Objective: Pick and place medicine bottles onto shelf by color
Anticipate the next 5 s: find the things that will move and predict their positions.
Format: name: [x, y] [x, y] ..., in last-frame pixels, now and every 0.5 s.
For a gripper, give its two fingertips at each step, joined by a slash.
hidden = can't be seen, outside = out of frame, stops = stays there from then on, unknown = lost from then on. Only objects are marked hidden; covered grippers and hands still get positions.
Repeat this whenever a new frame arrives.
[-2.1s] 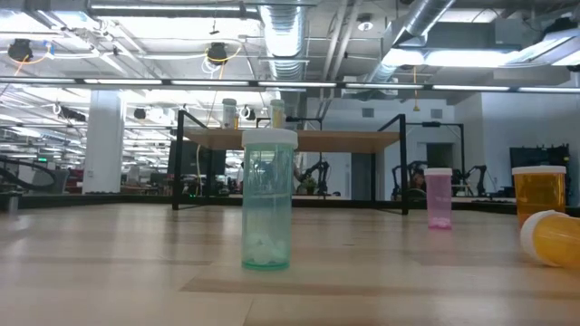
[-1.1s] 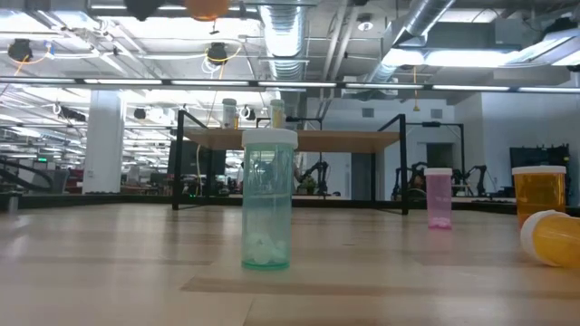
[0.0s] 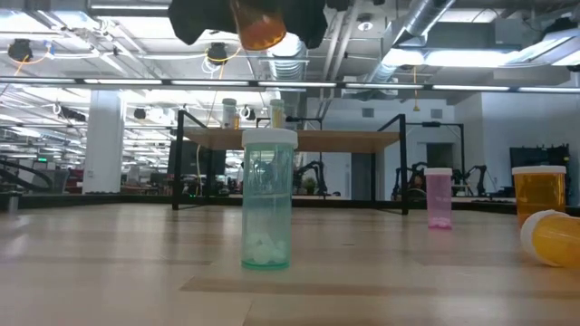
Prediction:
orange pill bottle: [256, 14] [256, 12] [256, 13] [255, 13] [235, 24] [266, 124] [285, 186] [286, 188] [287, 191] [285, 176] [281, 150]
robot's left gripper: [271, 33]/[277, 11] [271, 31]/[277, 9] [271, 31]/[277, 9] [270, 32]/[276, 11] [253, 31]/outside [244, 23]/outside [236, 32]/[238, 10] [264, 116]/[274, 105] [279, 156]/[294, 146] [282, 170]/[298, 165] [286, 174]/[295, 172]
robot's right gripper: outside/[241, 11] outside/[242, 9] outside/[241, 4] outside/[241, 4] outside/[242, 12] outside/[242, 12] outside outside stops

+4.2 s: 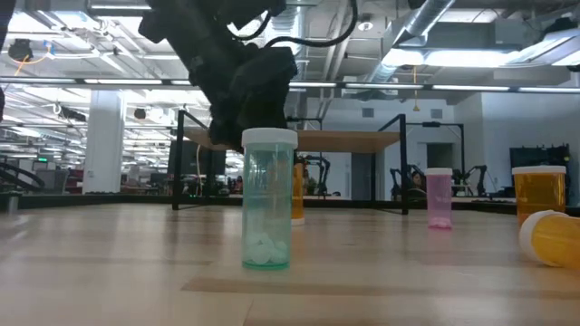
orange pill bottle: [287, 192] [284, 166] [280, 139] [266, 73] [251, 1] hidden hidden hidden hidden hidden hidden
robot's left gripper: [280, 171]/[296, 164] [282, 172]/[295, 169] [281, 151]/[292, 149] [260, 52]/[267, 35] outside outside outside outside outside outside outside

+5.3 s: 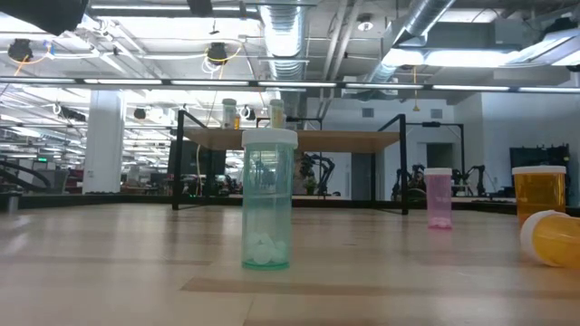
orange pill bottle: hidden [311, 3] [330, 64] [330, 106] [325, 117] [325, 122] [323, 122] stops
robot's left gripper: outside outside [258, 63]/[271, 49] [264, 92]/[275, 79] [261, 104]/[271, 92] stops
robot's right gripper: outside outside/[332, 10] [338, 69]/[345, 79] [324, 95]/[333, 104] [322, 108]/[332, 117] [326, 114]/[336, 121] [323, 112]/[333, 120] [320, 111]/[329, 119] stops

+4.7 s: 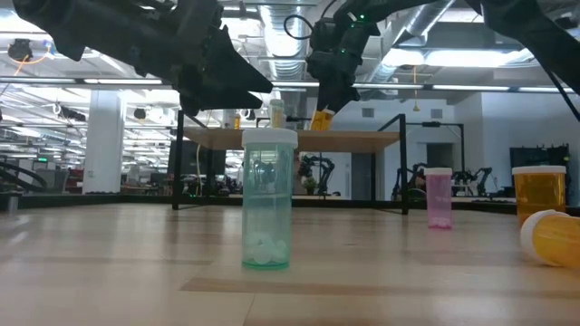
robot's left gripper: [263, 104]/[272, 90] [263, 104]/[272, 90] [262, 104]/[272, 90] [262, 104]/[272, 90] [262, 104]/[272, 90] [262, 104]/[272, 90] [262, 104]/[272, 90] [262, 104]/[272, 90] [262, 104]/[272, 90] [262, 97]/[270, 80] [266, 78]/[273, 55]
robot's right gripper: [319, 111]/[328, 119] [319, 111]/[328, 119] [319, 111]/[328, 120] [319, 111]/[328, 120] [320, 111]/[330, 120] [321, 111]/[330, 120] [320, 111]/[330, 120] [319, 109]/[331, 122] [336, 70]/[347, 85] outside/[339, 28] outside

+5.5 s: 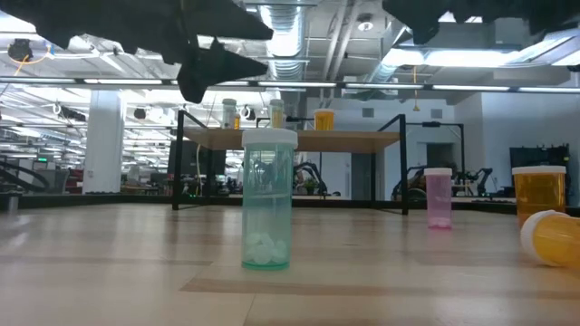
green pill bottle: [267, 199] [267, 199] [267, 199] [270, 199] [271, 198] [293, 67] [306, 32] [327, 17] [333, 13] [328, 19] [325, 23]
robot's left gripper: [268, 67]/[272, 36] [223, 19]/outside [218, 178]/[202, 157] [279, 235]/[294, 234] [281, 242]/[286, 242] [310, 104]/[316, 91] [316, 73]/[322, 61] [330, 53]/[338, 37] [353, 36]/[361, 18] [332, 42]/[339, 28] [326, 52]/[333, 38]
robot's right gripper: outside/[381, 12] outside/[380, 32] outside outside outside outside/[370, 17] outside/[360, 7] outside outside outside/[305, 31] outside/[304, 35]

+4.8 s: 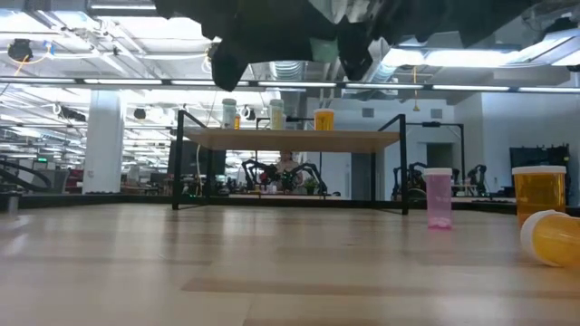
green pill bottle: [325, 23] [324, 23] [324, 24] [319, 28] [317, 34] [319, 65] [324, 108] [329, 112] [328, 115] stops
robot's left gripper: [327, 51]/[333, 37] [325, 53]/[332, 40] [325, 54]/[332, 41] [317, 59]/[331, 32] [272, 42]/[285, 18] [264, 20]/outside [244, 37]/outside stops
robot's right gripper: outside/[301, 39] outside/[307, 35] [316, 5]/[310, 25] [314, 6]/[308, 26] [317, 7]/[313, 21] [315, 70]/[318, 76] [319, 91]/[323, 96] [325, 101]/[329, 105] [325, 105]/[330, 110] [318, 117]/[322, 122] [325, 110]/[329, 114]

